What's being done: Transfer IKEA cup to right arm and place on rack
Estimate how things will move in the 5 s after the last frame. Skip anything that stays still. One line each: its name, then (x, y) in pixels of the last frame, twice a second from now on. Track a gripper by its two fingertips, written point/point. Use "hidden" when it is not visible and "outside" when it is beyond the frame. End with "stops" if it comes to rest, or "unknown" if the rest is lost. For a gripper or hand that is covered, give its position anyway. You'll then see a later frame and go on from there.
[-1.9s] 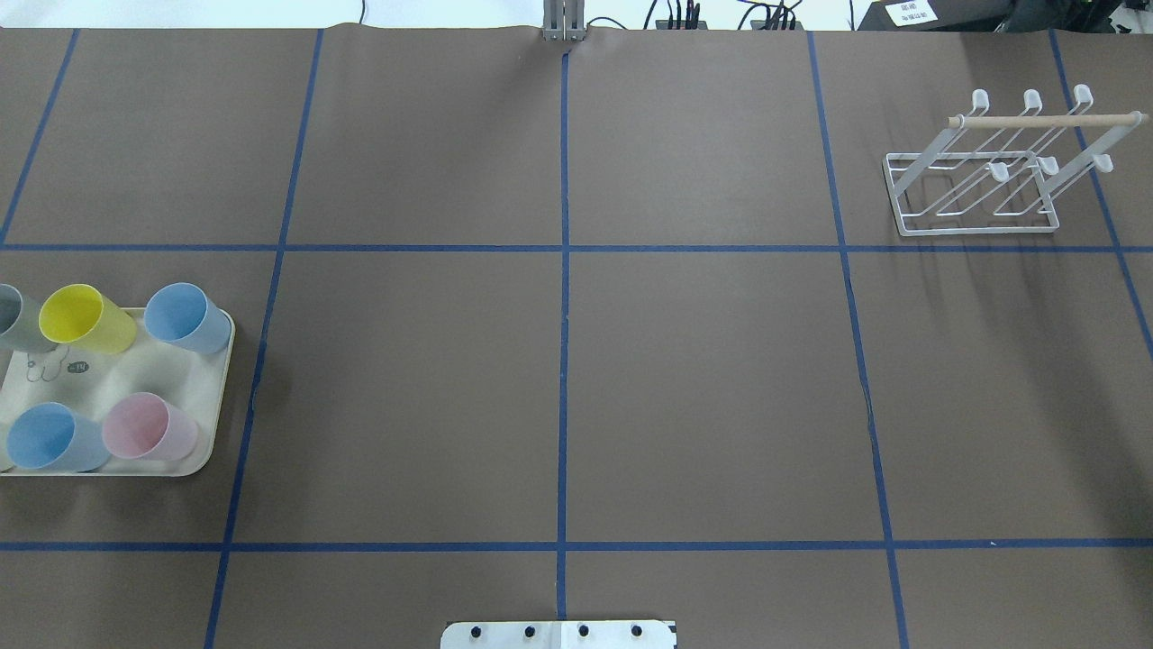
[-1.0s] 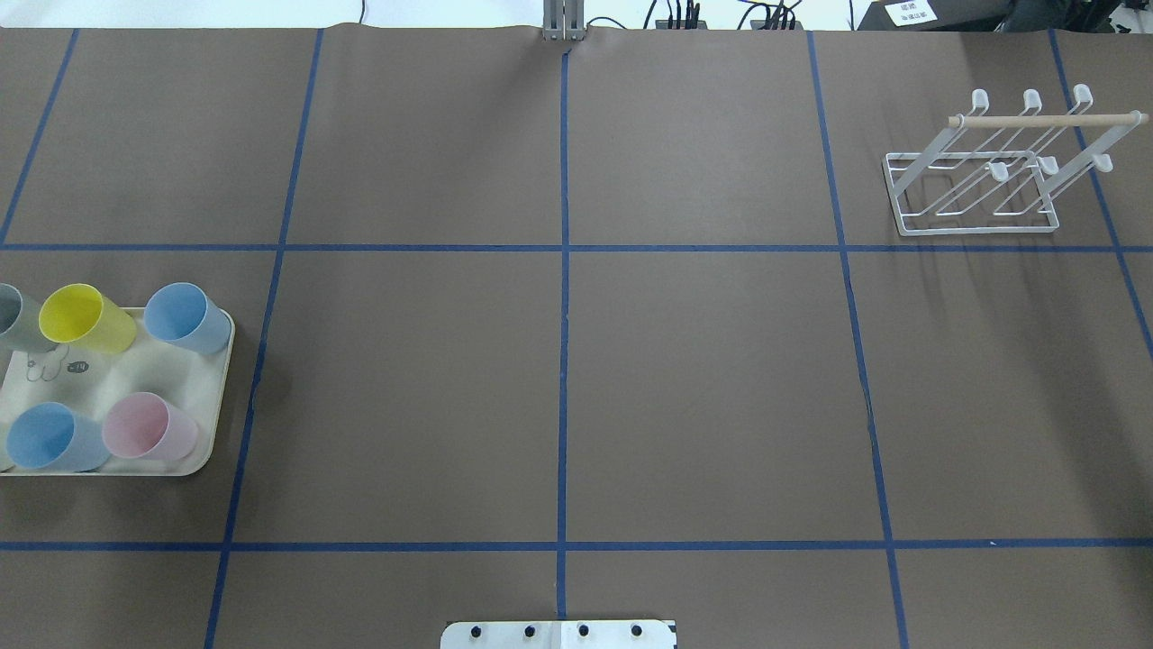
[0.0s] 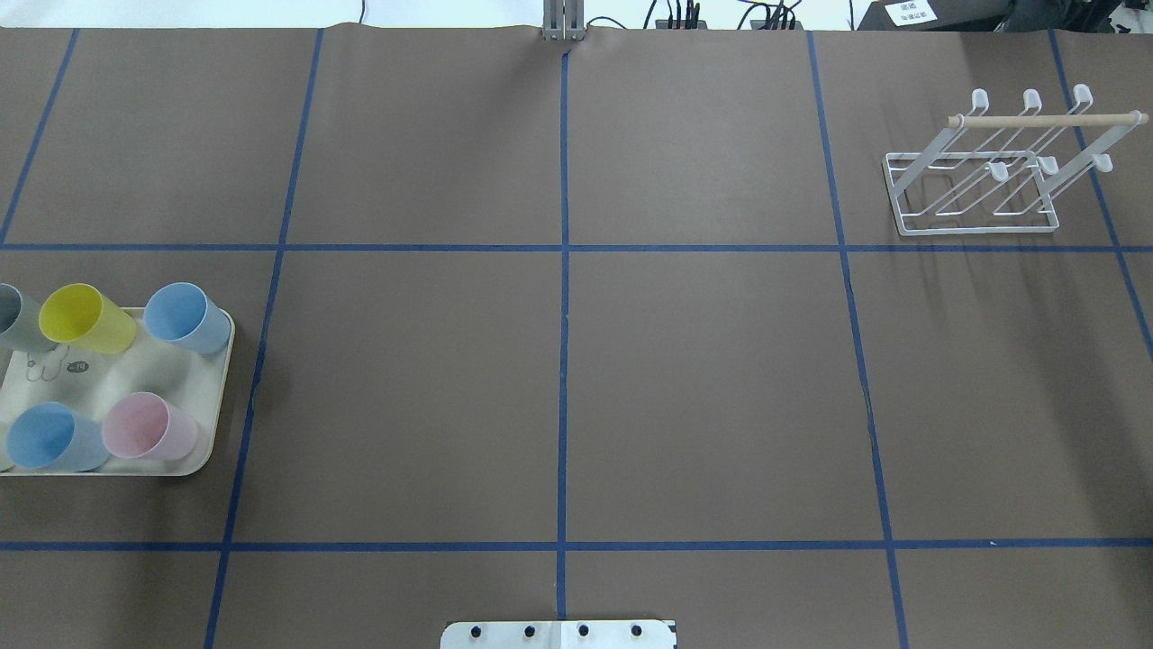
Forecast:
white cup: (2, 447) (2, 447) (2, 447) (2, 447) hidden hidden (81, 227) (214, 205) (332, 203) (450, 201) (499, 186)
robot's left gripper: outside outside outside outside outside outside (43, 230)/(44, 230) (236, 219)/(238, 218) (404, 239)/(405, 237) (461, 244)/(462, 241) (481, 211)/(481, 208)
robot's right gripper: outside outside outside outside outside outside (1124, 263)/outside (1006, 206)/(1061, 220) (894, 202)/(938, 234) (794, 244)/(834, 277) (719, 246)/(747, 287)

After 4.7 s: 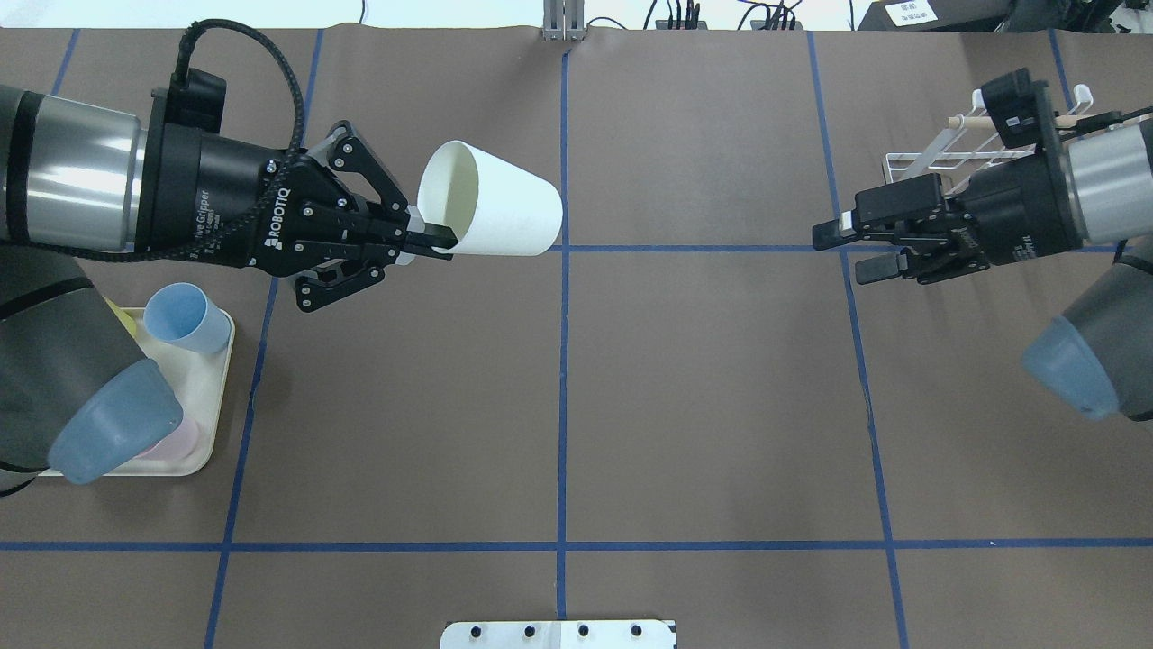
white cup: (490, 200) (504, 179) (518, 157) (532, 175) (551, 198) (569, 214) (584, 228) (590, 235) (595, 231) (601, 222) (608, 212)
robot's left gripper: (474, 238)/(475, 236) (481, 206)/(481, 203) (484, 209)/(485, 206) (496, 241)/(496, 238) (506, 257)/(506, 254) (524, 280)/(524, 277) (543, 293)/(543, 289) (547, 300)/(547, 297) (551, 298)/(551, 293) (549, 313)/(550, 260) (507, 308)/(496, 164)
robot's right gripper: (761, 244)/(800, 282) (705, 239)/(722, 287) (680, 214)/(661, 280) (663, 186)/(635, 261) (662, 191)/(624, 268) (657, 190)/(617, 268) (654, 190)/(614, 268) (648, 192)/(611, 266) (643, 196)/(609, 265) (632, 201)/(605, 258) (641, 186)/(615, 242)

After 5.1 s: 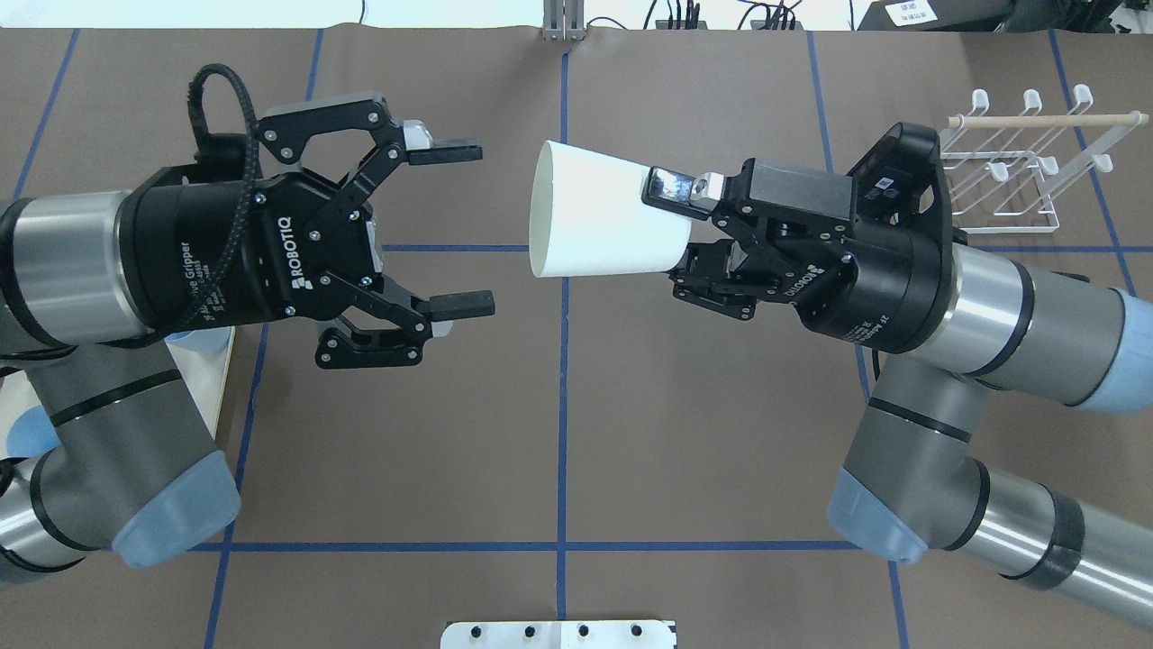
white cup: (609, 211) (734, 158) (876, 104) (1038, 63) (1127, 87) (1150, 130) (1143, 158) (1135, 159) (1128, 150) (1109, 160) (1076, 178)
robot's left gripper: (496, 297)/(484, 156) (381, 261)/(386, 168) (250, 206)/(289, 146) (217, 201)/(262, 147) (175, 191)/(222, 146) (100, 185)/(156, 156) (86, 185)/(145, 158) (85, 184)/(144, 158) (85, 185)/(145, 158) (86, 185)/(145, 159) (63, 193)/(125, 173)
robot's right gripper: (644, 186)/(620, 239) (707, 165)/(708, 193) (881, 80)/(897, 103) (1052, 37)/(1077, 51) outside outside outside outside (1137, 140)/outside (1116, 146)/outside (1099, 136)/outside

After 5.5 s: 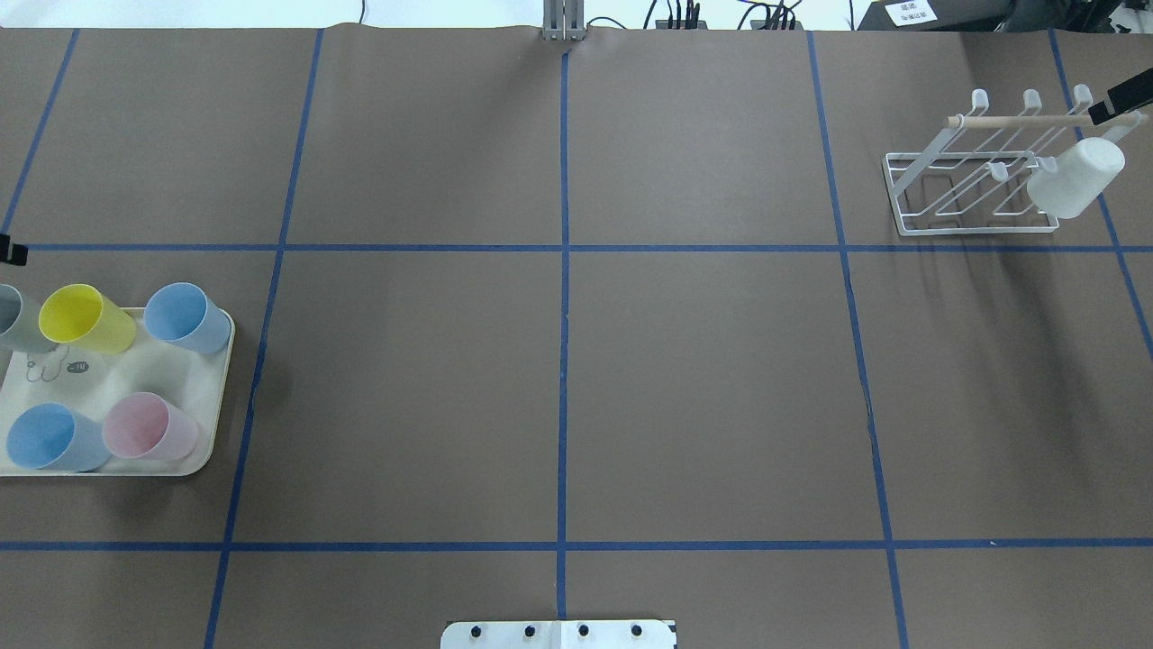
grey cup: (16, 319) (16, 319) (16, 319) (15, 323) (12, 303) (5, 245) (67, 192) (221, 167) (320, 156) (361, 143) (389, 148)
robot's left gripper: outside/(25, 253) outside outside outside outside outside outside (215, 194)/(217, 193) (277, 192)/(279, 190) (334, 195)/(335, 192) (364, 194)/(363, 191)
robot's right gripper: (1094, 119)/outside (1066, 106)/(1128, 99) (1054, 112)/(1116, 109) (1055, 121)/(1116, 118) (1044, 127)/(1105, 125) (941, 119)/(1005, 134) (779, 161)/(844, 187) (650, 190)/(703, 231) (569, 218)/(612, 275) (528, 247)/(549, 314) (507, 247)/(518, 322)

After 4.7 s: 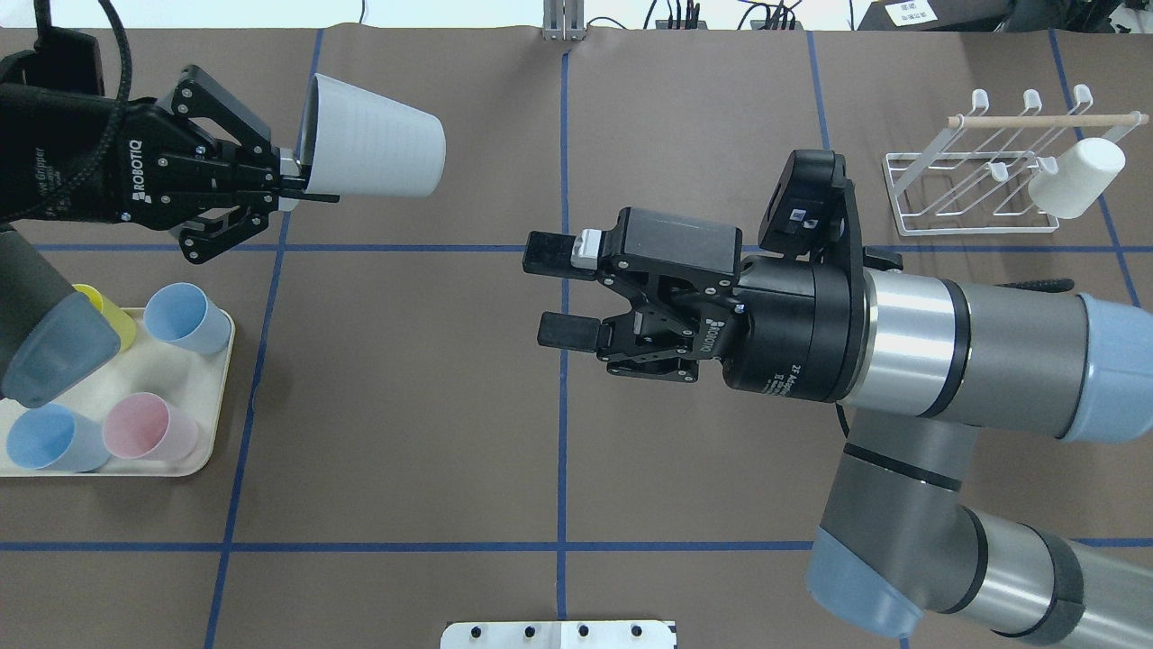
grey cup: (371, 137) (399, 153) (409, 175) (428, 204) (444, 229) (441, 233) (438, 234) (441, 238) (440, 240) (487, 222) (569, 198)
robot's left gripper: (342, 188)/(342, 185) (374, 208)/(374, 205) (395, 250)/(395, 246) (419, 282)/(419, 278) (419, 295)/(419, 290) (417, 297)/(417, 293) (414, 300)/(414, 296) (417, 306)/(417, 302) (422, 322)/(422, 295) (371, 321)/(353, 186) (250, 235)/(243, 148)
robot's right gripper: (525, 253)/(539, 322) (500, 244)/(510, 320) (487, 241)/(497, 320) (483, 242)/(494, 321) (487, 226)/(496, 307) (492, 212)/(498, 295) (495, 199)/(500, 284) (491, 198)/(496, 277) (481, 200)/(486, 262) (499, 183)/(503, 244) (602, 167)/(618, 206)

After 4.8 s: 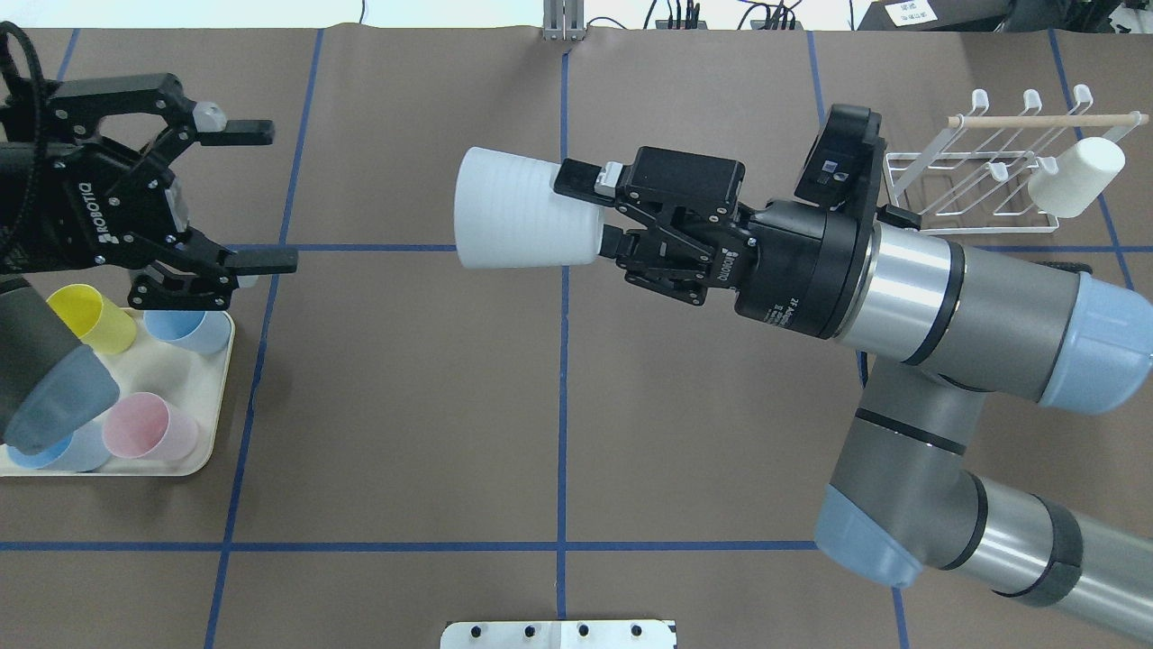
grey cup: (528, 209) (634, 181) (748, 150) (905, 143) (1019, 154) (1040, 157) (1060, 159) (1069, 160) (1058, 166) (1037, 182) (1029, 182)
robot's left gripper: (297, 254)/(274, 141) (150, 198)/(165, 143) (35, 190)/(79, 173) outside/(34, 196) outside/(24, 205) outside/(21, 207) outside/(19, 208) outside/(19, 209) outside/(25, 224) outside/(54, 275) (8, 310)/(65, 306)
robot's right gripper: (559, 177)/(568, 226) (650, 154)/(678, 182) (731, 133)/(772, 146) (897, 115)/(943, 116) (1042, 145)/(1093, 135) (1068, 144)/(1118, 135) (1060, 143)/(1108, 135) (1051, 137)/(1099, 130) (1049, 142)/(1096, 136) (1043, 145)/(1109, 137) (1037, 146)/(1101, 139)

